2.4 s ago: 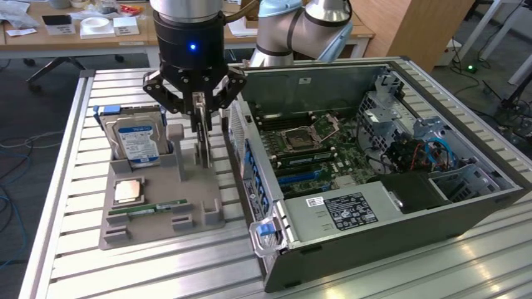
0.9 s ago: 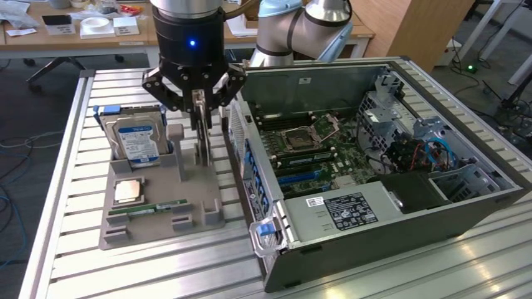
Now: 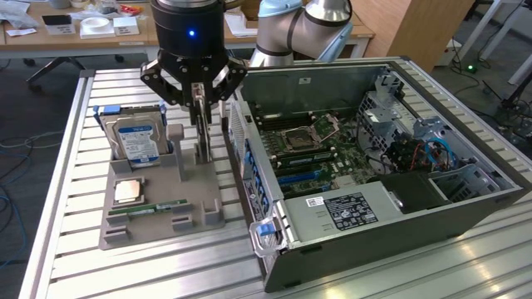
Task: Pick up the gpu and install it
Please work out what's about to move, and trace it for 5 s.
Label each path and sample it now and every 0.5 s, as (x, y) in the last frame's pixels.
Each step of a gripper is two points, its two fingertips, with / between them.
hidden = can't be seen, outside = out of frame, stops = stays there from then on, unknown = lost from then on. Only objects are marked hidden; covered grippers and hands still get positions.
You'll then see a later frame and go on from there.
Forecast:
black graphics card: (201, 127) (201, 126) (201, 125) (201, 124) (201, 124) (201, 123) (201, 121) (200, 117) (200, 115) stops
black two-finger gripper: (195, 125)/(207, 123) (195, 123)/(207, 122) (195, 122)/(207, 121) (195, 121)/(207, 120) (195, 121)/(207, 120) (195, 121)/(207, 119) (194, 119)/(207, 117) (194, 115)/(207, 114) (194, 113)/(207, 112) stops

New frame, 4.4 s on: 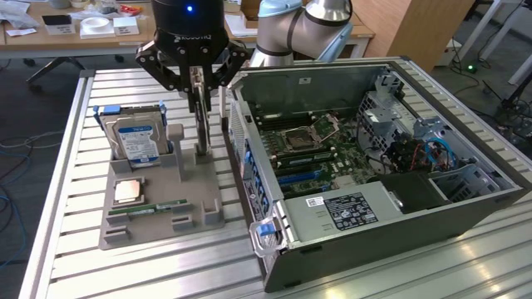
black graphics card: (200, 114) (200, 113) (200, 112) (200, 111) (200, 110) (199, 109) (199, 108) (199, 107) (199, 106) (203, 105) (207, 104)

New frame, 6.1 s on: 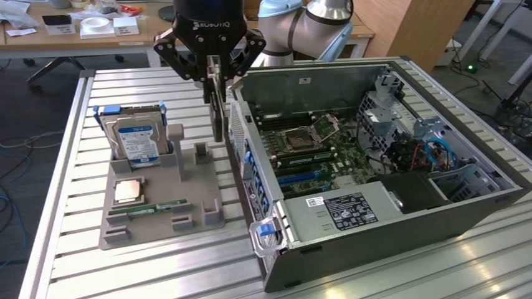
black graphics card: (216, 102) (219, 102) (221, 101) (225, 101) (229, 101) (234, 100) (238, 100) (244, 99) (250, 99) (257, 98) (263, 97)
black two-finger gripper: (209, 103)/(222, 101) (211, 103)/(225, 101) (214, 102)/(227, 101) (218, 102)/(231, 101) (222, 102)/(235, 100) (227, 101)/(240, 99) (232, 101)/(245, 99) (238, 100)/(251, 98) (244, 100)/(257, 98) (249, 99)/(263, 98) (255, 98)/(269, 97)

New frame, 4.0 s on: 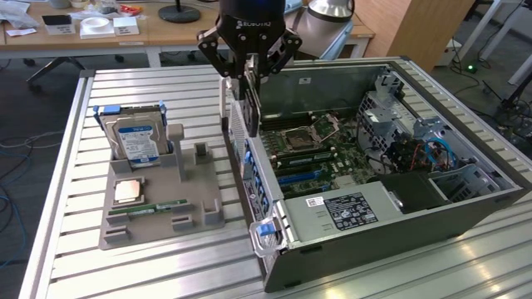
black graphics card: (250, 99) (257, 98) (263, 97) (268, 97) (273, 96) (278, 95) (283, 95) (287, 94) (292, 94) (296, 93) (300, 92)
black two-finger gripper: (244, 100)/(257, 98) (249, 99)/(263, 98) (255, 98)/(269, 97) (261, 97)/(274, 97) (266, 97)/(279, 96) (271, 97)/(284, 95) (276, 96)/(289, 95) (281, 96)/(293, 94) (285, 95)/(298, 94) (290, 95)/(302, 93) (294, 94)/(307, 92)

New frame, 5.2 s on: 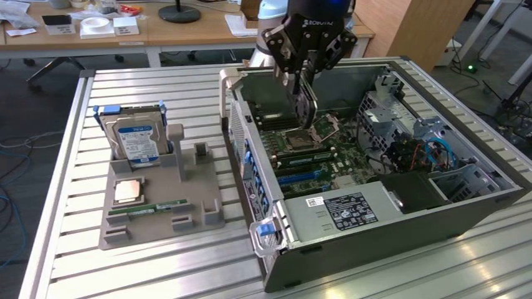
black graphics card: (302, 92) (308, 91) (313, 91) (319, 89) (324, 89) (329, 88) (333, 88) (337, 87) (340, 86) stops
black two-finger gripper: (296, 94)/(308, 92) (302, 93)/(314, 91) (308, 92)/(320, 91) (314, 92)/(325, 90) (319, 91)/(330, 89) (324, 91)/(336, 89) (328, 90)/(340, 88) (333, 90)/(344, 88) (336, 89)/(347, 88) stops

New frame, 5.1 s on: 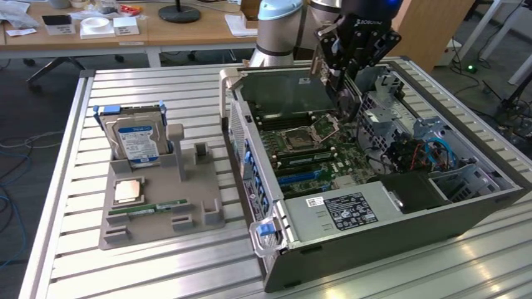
black graphics card: (342, 86) (345, 85) (349, 84) (353, 84) (357, 83) (360, 83) (364, 82) (367, 82) (370, 81) (373, 81) (376, 80)
black two-finger gripper: (338, 89)/(348, 87) (341, 88)/(352, 87) (345, 88)/(356, 86) (350, 88)/(361, 86) (354, 87)/(365, 86) (358, 87)/(369, 85) (361, 87)/(372, 85) (364, 86)/(375, 84) (368, 86)/(378, 84) (371, 85)/(381, 84) (374, 85)/(384, 83)

